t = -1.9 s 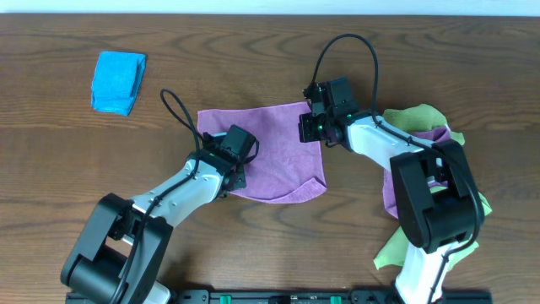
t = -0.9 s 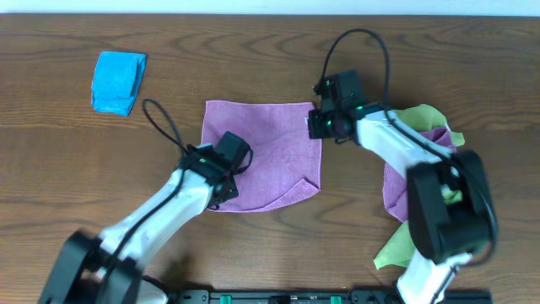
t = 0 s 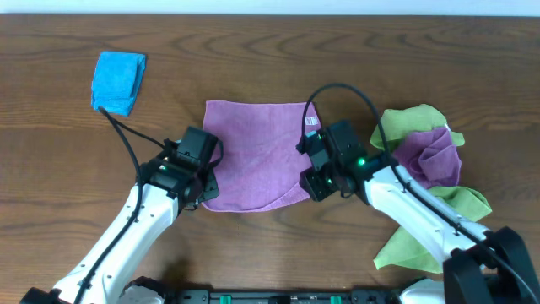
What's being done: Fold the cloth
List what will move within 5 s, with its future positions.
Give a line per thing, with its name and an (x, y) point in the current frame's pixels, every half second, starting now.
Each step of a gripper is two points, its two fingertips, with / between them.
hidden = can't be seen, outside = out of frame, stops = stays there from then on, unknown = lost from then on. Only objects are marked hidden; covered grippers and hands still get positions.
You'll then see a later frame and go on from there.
purple cloth with white tag: (262, 155) (262, 155) (262, 155) (262, 155) (262, 155) (262, 155) (262, 150) (262, 139) (262, 132) (263, 125) (263, 125)
robot's left gripper: (188, 191)/(205, 186) (194, 194)/(212, 189) (196, 193)/(214, 189) (196, 197)/(214, 193) (194, 206)/(211, 202) (205, 199)/(208, 198) (203, 199)/(204, 199) (210, 146)/(211, 145) (210, 97)/(210, 97) (210, 100)/(211, 99) (206, 118)/(206, 117)
robot's right gripper: (301, 185)/(314, 177) (295, 183)/(310, 169) (298, 186)/(304, 180) (298, 187)/(298, 186) (297, 187)/(297, 187) (297, 186)/(297, 186) (297, 178)/(297, 178) (312, 145)/(312, 145) (316, 111)/(316, 111) (315, 100)/(315, 100) (315, 122)/(315, 122)

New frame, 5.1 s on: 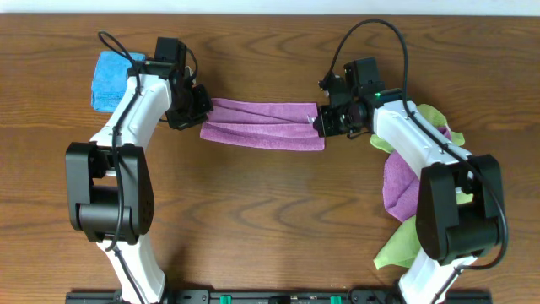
robot's left gripper: (205, 119)/(205, 119) (189, 125)/(219, 112) (205, 95)/(206, 95) (212, 106)/(213, 105) (212, 107)/(213, 107) (211, 111)/(212, 111) stops
robot's right gripper: (315, 126)/(315, 126) (305, 131)/(326, 128) (315, 112)/(315, 112) (307, 134)/(307, 134) (309, 146)/(309, 146) (318, 141)/(327, 140) (315, 143)/(322, 143) (311, 151)/(320, 152) (306, 153)/(315, 155) (306, 152)/(316, 155) (308, 153)/(311, 153)

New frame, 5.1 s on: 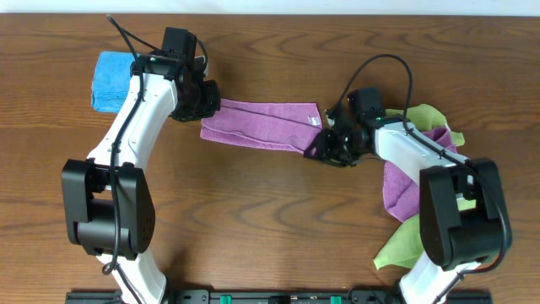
purple cloth with white tag: (263, 125) (263, 125) (263, 125) (263, 125) (263, 125) (263, 125) (263, 125) (264, 126) (270, 132) (291, 133) (277, 136)
robot's left gripper: (211, 112)/(212, 112) (211, 112)/(212, 111) (211, 111)/(212, 111) (211, 112)/(212, 111) (211, 112)/(213, 111) (229, 115)/(230, 114) (229, 130)/(230, 130) (229, 132)/(229, 132) (225, 134)/(226, 134) (179, 110)/(180, 109) (171, 127)/(172, 127)
robot's right gripper: (305, 155)/(316, 159) (301, 152)/(311, 157) (305, 148)/(305, 148) (319, 142)/(319, 142) (312, 127)/(314, 128) (313, 113)/(332, 124) (324, 127)/(344, 136) (297, 131)/(310, 135) (326, 139)/(326, 139) (322, 125)/(322, 125) (281, 148)/(285, 145)

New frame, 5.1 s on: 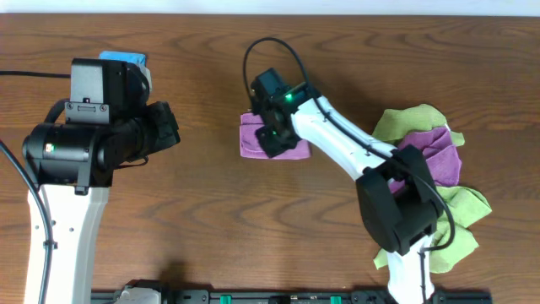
purple cloth with white tag: (274, 136) (262, 139) (262, 139) (262, 139) (257, 140) (256, 144) (139, 64) (98, 43) (109, 54) (116, 62) (113, 77)
robot's left gripper: (171, 127)/(171, 127) (166, 128)/(167, 127) (188, 140)/(221, 127) (220, 150)/(245, 132) (230, 148)/(253, 129) (240, 146)/(241, 146) (138, 41)/(138, 41) (81, 42)/(80, 41) (96, 55)/(96, 54) (111, 74)/(108, 68) (114, 112)/(105, 92)
robot's right gripper: (269, 148)/(269, 148) (233, 162)/(264, 146) (295, 125)/(295, 125) (296, 133)/(296, 133) (281, 135)/(281, 135) (281, 138)/(281, 138) (312, 117)/(330, 120) (291, 134)/(323, 136) (275, 146)/(306, 143) (269, 149)/(301, 144) (262, 153)/(293, 146)

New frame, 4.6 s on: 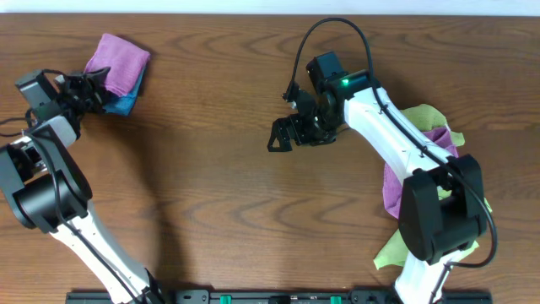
purple cloth with white tag: (117, 64) (112, 80) stops
robot's left gripper: (113, 78)/(108, 70) (111, 119)/(99, 90) (94, 122)/(89, 86) (109, 125)/(144, 107) (153, 223)/(196, 229) (153, 225)/(196, 229) (144, 213)/(190, 222) (159, 189)/(200, 198) (147, 188)/(189, 192) stops
robot's right gripper: (269, 148)/(300, 144) (259, 154)/(289, 147) (254, 160)/(284, 152) (292, 144)/(330, 130) (336, 222)/(375, 198) (340, 221)/(380, 199) (340, 221)/(380, 199) (340, 221)/(380, 199) (340, 221)/(380, 199) (340, 221)/(380, 199) (363, 199)/(409, 181)

